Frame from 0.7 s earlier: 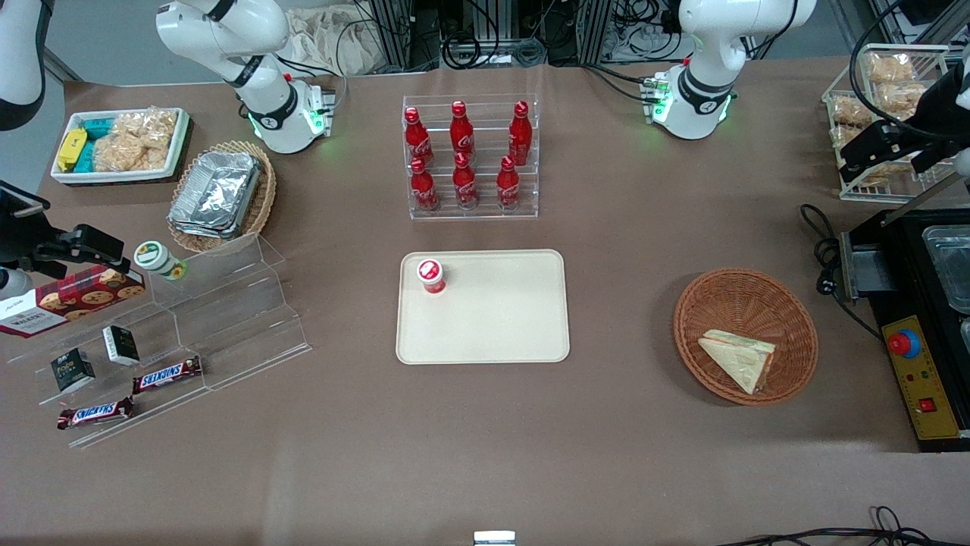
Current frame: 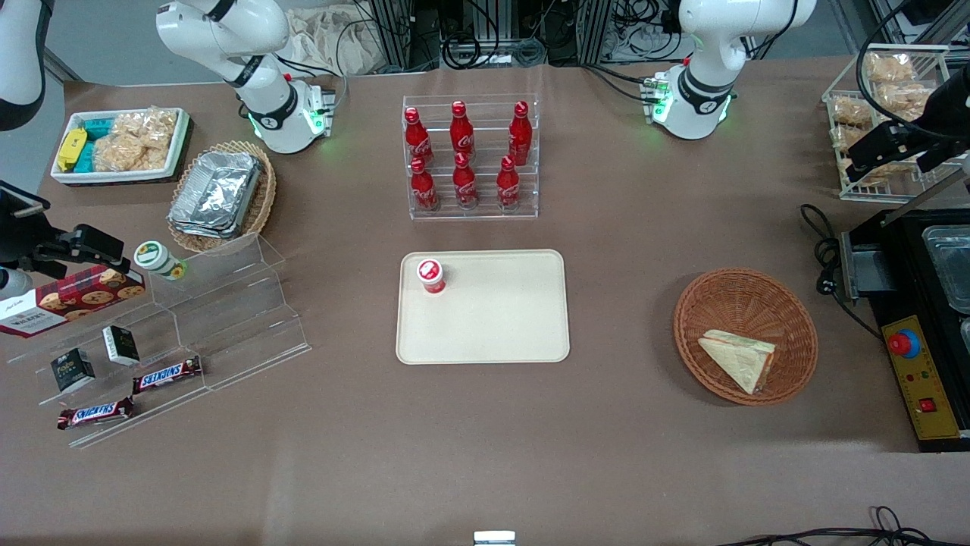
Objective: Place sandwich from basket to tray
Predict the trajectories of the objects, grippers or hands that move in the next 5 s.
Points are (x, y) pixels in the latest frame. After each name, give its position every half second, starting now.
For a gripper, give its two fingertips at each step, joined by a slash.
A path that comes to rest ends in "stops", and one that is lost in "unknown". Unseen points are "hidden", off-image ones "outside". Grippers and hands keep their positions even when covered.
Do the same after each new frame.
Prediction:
triangular sandwich: (740, 359) (740, 359) (740, 359) (740, 359) (740, 359) (744, 357) (757, 350) (783, 315) (813, 222) (717, 166) (659, 211)
gripper: (855, 185)/(918, 176) (846, 231)/(900, 215) (815, 311)/(855, 288) (778, 368)/(808, 342) (763, 383)/(788, 357) (752, 380)/(776, 355) (758, 378)/(769, 365) (808, 339)/(817, 332) (850, 235)/(860, 231) (714, 160)/(725, 156) (592, 213)/(601, 209)

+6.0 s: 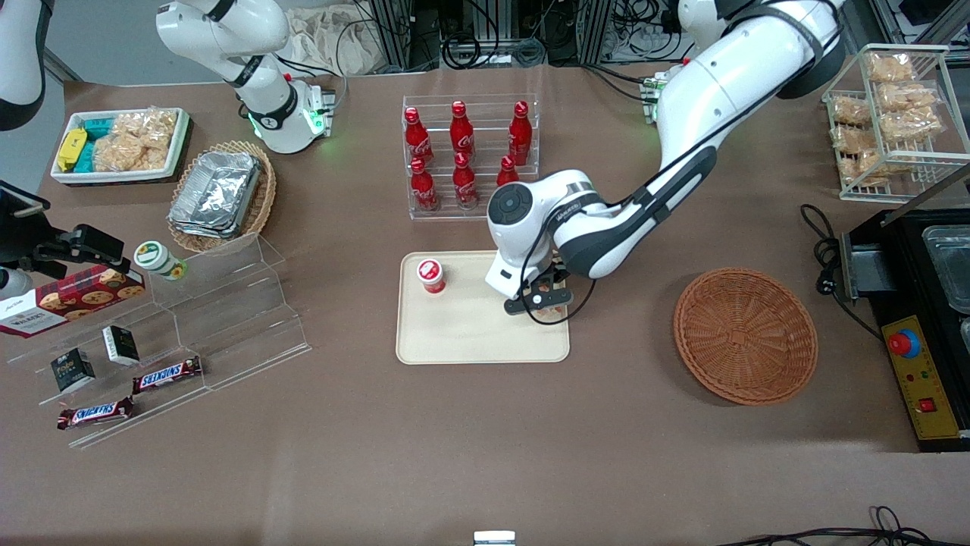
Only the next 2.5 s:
gripper: (540, 295)/(547, 294) (535, 309)/(551, 305) (534, 328)/(576, 306) (618, 290)/(660, 257) (735, 281)/(787, 256) (819, 262)/(879, 247)

